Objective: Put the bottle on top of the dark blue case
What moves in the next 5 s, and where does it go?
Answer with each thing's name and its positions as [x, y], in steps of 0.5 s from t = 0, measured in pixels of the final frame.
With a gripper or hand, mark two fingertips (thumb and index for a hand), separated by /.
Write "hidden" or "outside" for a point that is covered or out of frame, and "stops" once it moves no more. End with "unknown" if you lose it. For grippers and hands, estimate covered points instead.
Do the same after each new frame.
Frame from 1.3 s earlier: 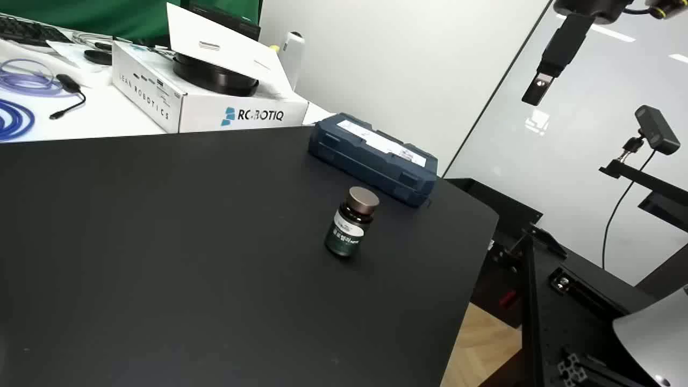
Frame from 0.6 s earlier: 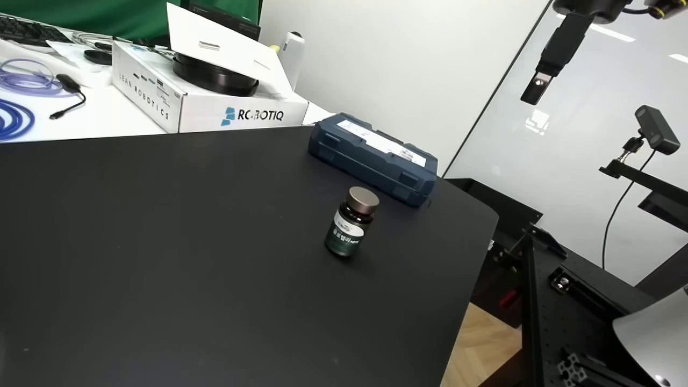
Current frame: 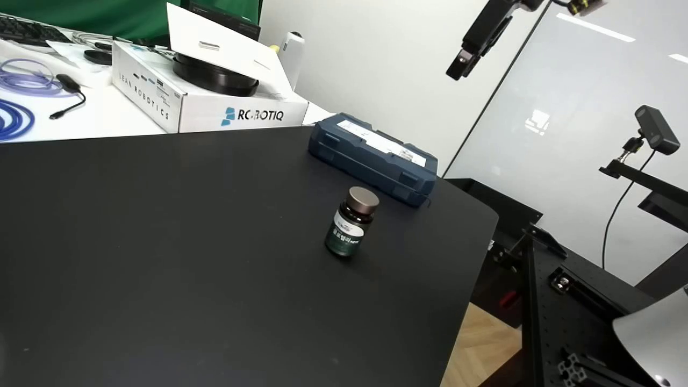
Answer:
dark pill bottle with green label: [350, 223] [350, 223] [350, 223] [350, 223] [350, 223] [350, 223] [350, 223] [352, 210] [370, 175] [411, 139] [446, 129]
gripper: [461, 73]/[452, 76] [405, 101]/[395, 110] [377, 138]/[368, 157] [371, 158]/[364, 178] [371, 160]/[364, 181] [366, 175]/[360, 197] [364, 189]/[359, 209] [362, 193]/[357, 207] [376, 148]/[371, 159] [428, 118]/[421, 124] [465, 112]/[457, 113]

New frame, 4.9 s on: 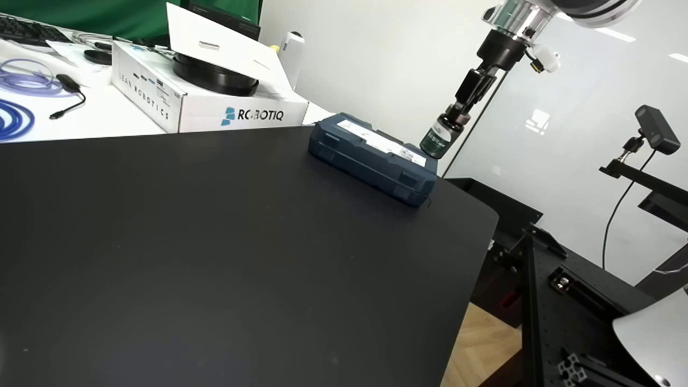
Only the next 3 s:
dark pill bottle with green label: [443, 133] [450, 122] [440, 127] [436, 133] [434, 137] [432, 141] [431, 144]
human hand: outside [677, 223]/[666, 225] [656, 219]/[643, 219] [647, 227]/[632, 227] outside outside outside
gripper: [458, 116]/[451, 118] [468, 105]/[458, 104] [455, 111]/[444, 110] [451, 120]/[440, 118] [447, 132]/[437, 131] [446, 128]/[432, 127] [454, 98]/[439, 94]

